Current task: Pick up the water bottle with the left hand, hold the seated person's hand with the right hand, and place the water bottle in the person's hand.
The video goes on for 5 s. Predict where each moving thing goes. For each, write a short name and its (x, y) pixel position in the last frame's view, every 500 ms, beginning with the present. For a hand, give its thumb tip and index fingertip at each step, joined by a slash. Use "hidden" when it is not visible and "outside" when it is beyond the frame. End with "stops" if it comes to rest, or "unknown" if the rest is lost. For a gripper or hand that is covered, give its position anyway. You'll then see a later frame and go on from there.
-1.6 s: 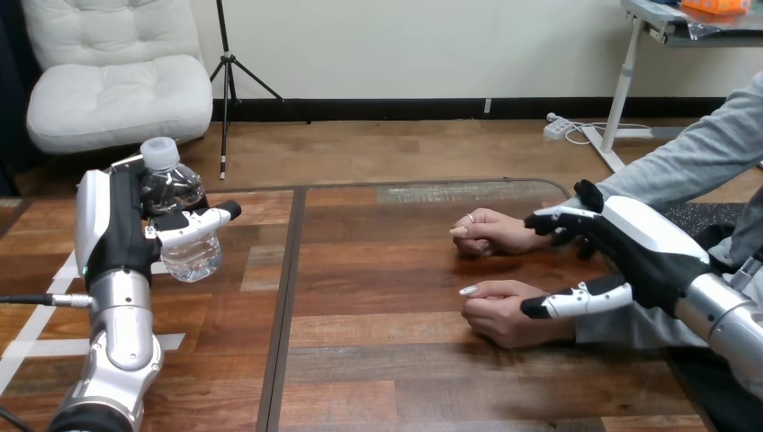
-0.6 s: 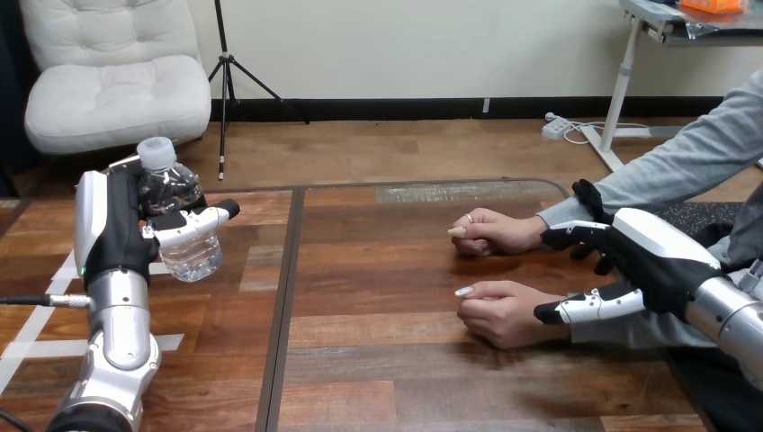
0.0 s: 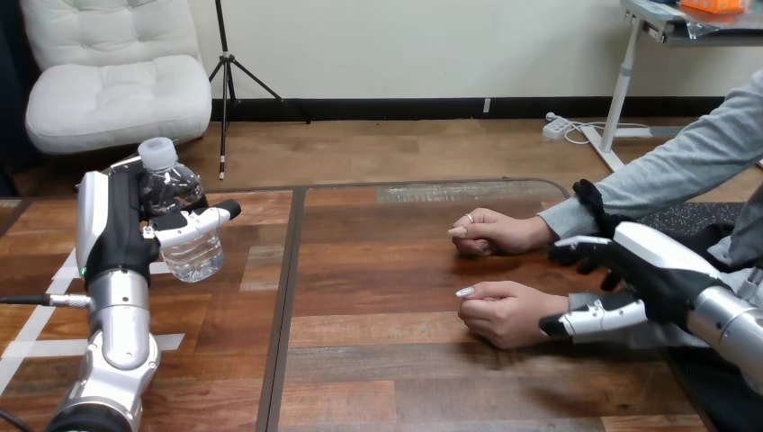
right robot hand: (542, 325)/(551, 254) (547, 328)/(555, 257) (552, 334)/(558, 260) (559, 344)/(561, 264) (568, 351)/(565, 268) (574, 354)/(566, 271) (576, 357)/(568, 274) (572, 359)/(567, 279) (570, 356)/(564, 280) (566, 351)/(560, 279) (561, 346)/(555, 276)
person's left hand: (457, 294)/(459, 311) (457, 294)/(459, 311) (457, 294)/(459, 312) (457, 295)/(459, 313) (455, 296)/(459, 313) (452, 299)/(458, 315) (451, 300)/(457, 316) (452, 300)/(458, 316) (450, 300)/(457, 316) (447, 302)/(454, 317) (442, 304)/(451, 319)

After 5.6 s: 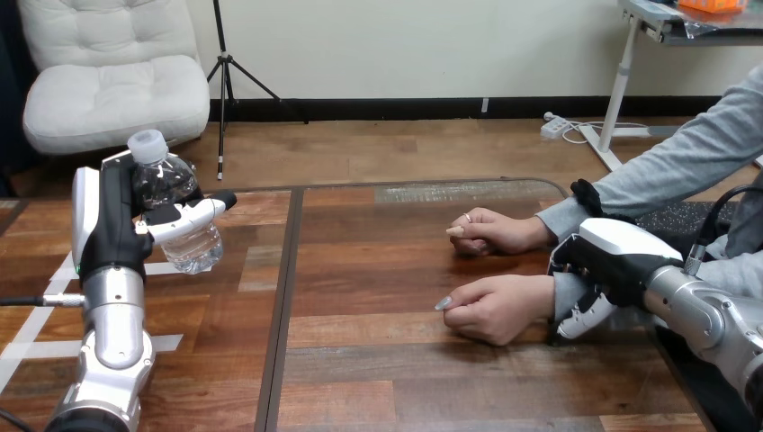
clear water bottle: (173, 204) (172, 204) (172, 204) (172, 204) (172, 204) (173, 204) (175, 204) (176, 205) (177, 205) (184, 206) (195, 208)
left robot hand: (232, 197)/(180, 165) (232, 197)/(179, 165) (231, 197)/(179, 165) (231, 197)/(179, 165) (231, 197)/(179, 165) (232, 197)/(180, 165) (233, 197)/(182, 165) (234, 197)/(183, 165) (236, 197)/(184, 166) (242, 198)/(191, 166) (252, 200)/(204, 167)
right robot hand: (554, 339)/(550, 272) (551, 337)/(548, 270) (549, 335)/(548, 269) (548, 334)/(548, 268) (546, 332)/(548, 266) (543, 324)/(546, 258) (540, 317)/(545, 251) (537, 313)/(543, 245) (535, 309)/(541, 240) (531, 305)/(536, 235) (525, 301)/(530, 231)
person's left hand: (438, 307)/(447, 321) (432, 298)/(441, 314) (429, 283)/(431, 303) (427, 275)/(415, 300) (425, 273)/(406, 303) (424, 266)/(403, 299) (421, 259)/(399, 291) (418, 253)/(395, 285) (415, 247)/(390, 278) (410, 242)/(385, 273) (403, 238)/(377, 268)

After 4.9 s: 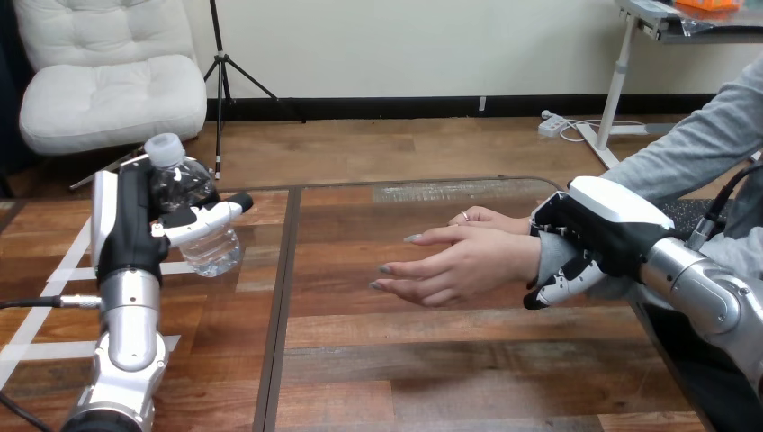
clear water bottle: (192, 208) (211, 207) (242, 206) (269, 208) (298, 212) (324, 215) (349, 212) (367, 210) (374, 208) (377, 210) (379, 212)
left robot hand: (249, 199)/(200, 167) (268, 202)/(222, 168) (299, 204)/(255, 167) (325, 208)/(285, 171) (353, 214)/(315, 174) (379, 217)/(342, 178) (405, 217)/(370, 175) (424, 217)/(391, 174) (434, 219)/(401, 175) (439, 223)/(405, 177) (442, 226)/(408, 179)
right robot hand: (527, 302)/(532, 232) (519, 299)/(523, 227) (511, 295)/(515, 222) (503, 292)/(507, 220) (498, 292)/(502, 220) (497, 294)/(500, 220) stops
person's left hand: (405, 239)/(379, 268) (395, 233)/(367, 265) (385, 224)/(356, 259) (377, 220)/(346, 260) (373, 222)/(341, 264) (378, 226)/(337, 267) (380, 232)/(337, 274) (384, 236)/(340, 277) (387, 235)/(345, 271) (392, 236)/(350, 267) (395, 237)/(355, 268)

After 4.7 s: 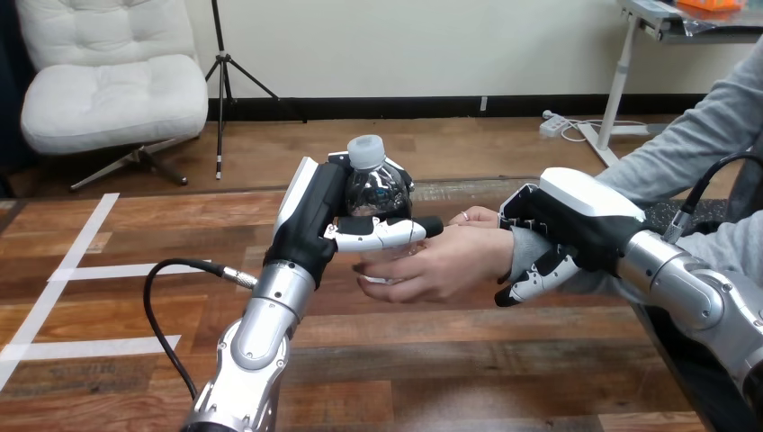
clear water bottle: (378, 211) (380, 213) (381, 214) (381, 217) (381, 220) (388, 218) (393, 216) (393, 215) (395, 215) (397, 215) (403, 214)
left robot hand: (440, 224)/(407, 178) (443, 226)/(409, 180) (445, 229)/(412, 182) (445, 233)/(412, 186) (444, 234)/(417, 187) (438, 221)/(413, 169) (424, 205)/(403, 156) (402, 187)/(392, 150) (389, 180)/(389, 147) stops
person's left hand: (393, 236)/(353, 266) (396, 238)/(356, 269) (398, 239)/(359, 272) (399, 241)/(360, 274) (401, 242)/(362, 277) (404, 241)/(365, 275) (406, 239)/(367, 272) (407, 238)/(366, 270) (408, 237)/(367, 268) (410, 236)/(370, 267) (416, 234)/(376, 264)

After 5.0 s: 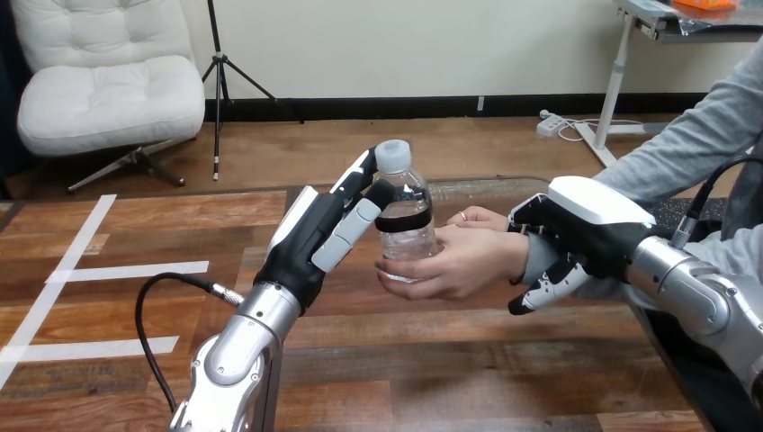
clear water bottle: (403, 214) (411, 217) (418, 220) (424, 227) (429, 232) (439, 236) (450, 244) (455, 250) stops
left robot hand: (389, 185)/(383, 147) (386, 184)/(383, 147) (384, 183)/(383, 148) (361, 172)/(365, 141) (330, 161)/(340, 133) (310, 155)/(326, 128) (286, 158)/(321, 137) (255, 181)/(300, 161) (224, 209)/(276, 187) (195, 232)/(250, 208) (179, 243)/(234, 217)
right robot hand: (511, 307)/(510, 228) (499, 303)/(496, 229) (486, 300)/(482, 230) (479, 273)/(481, 213) (486, 241)/(485, 192) (506, 217)/(490, 171) (516, 218)/(489, 171) (532, 227)/(492, 184) (551, 235)/(496, 198) (567, 238)/(501, 200) (576, 237)/(504, 197)
person's left hand: (416, 234)/(376, 264) (423, 239)/(383, 266) (429, 243)/(390, 268) (435, 251)/(396, 274) (441, 256)/(401, 277) (451, 260)/(407, 280) (462, 268)/(417, 287) (467, 273)/(423, 292) (471, 277)/(426, 297) stops
person's right hand with ring: (442, 228)/(459, 237) (443, 228)/(460, 237) (445, 228)/(460, 237) (446, 228)/(460, 237) (446, 228)/(460, 237) (448, 228)/(461, 238) (452, 225)/(459, 239) (457, 225)/(453, 241) (461, 226)/(448, 244) (455, 232)/(429, 251) (447, 236)/(412, 257)

